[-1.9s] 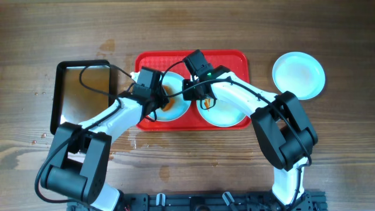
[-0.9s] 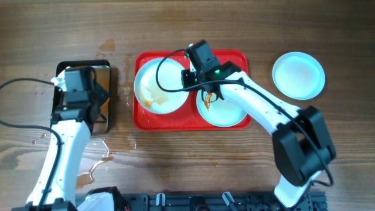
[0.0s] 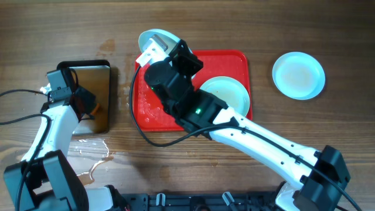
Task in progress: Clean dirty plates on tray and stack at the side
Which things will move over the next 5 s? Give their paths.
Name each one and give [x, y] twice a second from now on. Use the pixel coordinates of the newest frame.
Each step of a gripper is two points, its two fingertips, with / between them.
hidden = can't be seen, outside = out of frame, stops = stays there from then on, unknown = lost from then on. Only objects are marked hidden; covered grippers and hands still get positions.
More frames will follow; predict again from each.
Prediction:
light blue plate with brown smear: [165, 53] [223, 47] [296, 51] [303, 75] [301, 76] stops
light blue plate with ketchup streak: [223, 101] [223, 101] [223, 101] [223, 101] [223, 101] [223, 101] [215, 102] [203, 102] [203, 102] [195, 102] [187, 86]
orange and green sponge: [90, 105] [90, 105] [90, 105] [102, 103] [133, 97] [159, 93] [159, 93] [159, 93] [159, 93] [159, 93] [168, 87]
robot's left gripper: [83, 102]/[83, 102] [83, 102]/[83, 102] [83, 102]/[83, 102] [83, 102]/[83, 102] [121, 83]/[121, 83] [157, 91]/[157, 91] [158, 91]/[158, 91] [158, 91]/[158, 91] [158, 90]/[158, 90] [158, 90]/[158, 90] [164, 85]/[164, 85]
robot's right gripper: [183, 41]/[183, 41] [229, 44]/[229, 44] [338, 73]/[338, 73] [318, 83]/[326, 95] [237, 84]/[255, 87] [230, 84]/[249, 78] [225, 99]/[239, 95] [218, 93]/[233, 94] [225, 110]/[237, 113] [218, 110]/[218, 110] [210, 92]/[210, 92]

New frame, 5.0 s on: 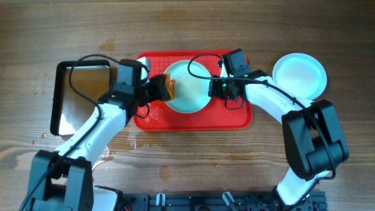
light blue plate with ketchup streak: [187, 86] [187, 100] [188, 98] [188, 101] [189, 101] [190, 102] [189, 102] [189, 93] [189, 83] [190, 73] [192, 66]
orange and green sponge: [168, 87] [175, 91] [187, 96] [182, 101] [184, 105] [187, 108] hidden hidden hidden [98, 91] [84, 103]
robot's left gripper: [164, 85]/[164, 85] [171, 89]/[171, 89] [190, 93]/[190, 93] [168, 96]/[168, 96] [177, 96]/[177, 96] [182, 105]/[182, 105] [160, 91]/[160, 91] [185, 103]/[185, 103] [146, 79]/[146, 79] [90, 85]/[91, 85] [77, 94]/[77, 94]
robot's right gripper: [210, 92]/[210, 92] [211, 101]/[211, 101] [212, 101]/[212, 101] [212, 104]/[212, 104] [212, 104]/[212, 104] [214, 104]/[214, 104] [213, 104]/[213, 104] [213, 104]/[214, 104] [213, 105]/[214, 105] [216, 66]/[216, 66] [201, 44]/[201, 44]

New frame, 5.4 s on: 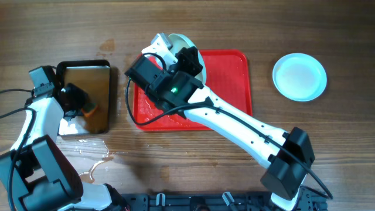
light blue plate with ketchup streak: [185, 60] [191, 67] [276, 46] [301, 77] stops
robot's left gripper: [81, 102]/[83, 99] [62, 98]/[79, 75] [59, 95]/[77, 72] stops
robot's right gripper: [194, 49]/[194, 49] [211, 52]/[211, 52] [309, 51]/[309, 51] [318, 74]/[332, 94] [276, 84]/[298, 97] [283, 82]/[295, 110] [264, 85]/[279, 93] [259, 106]/[280, 108] [264, 108]/[294, 106] stops

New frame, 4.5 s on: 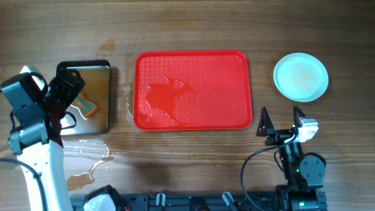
robot's left gripper: [59, 95]/[77, 72] [59, 95]/[77, 72] [59, 95]/[77, 72] [59, 95]/[77, 72] [59, 95]/[77, 72] [65, 89]/[86, 69] [83, 86]/[110, 75] [87, 113]/[115, 103] [99, 107]/[128, 107] [98, 108]/[128, 109] [101, 111]/[130, 111]

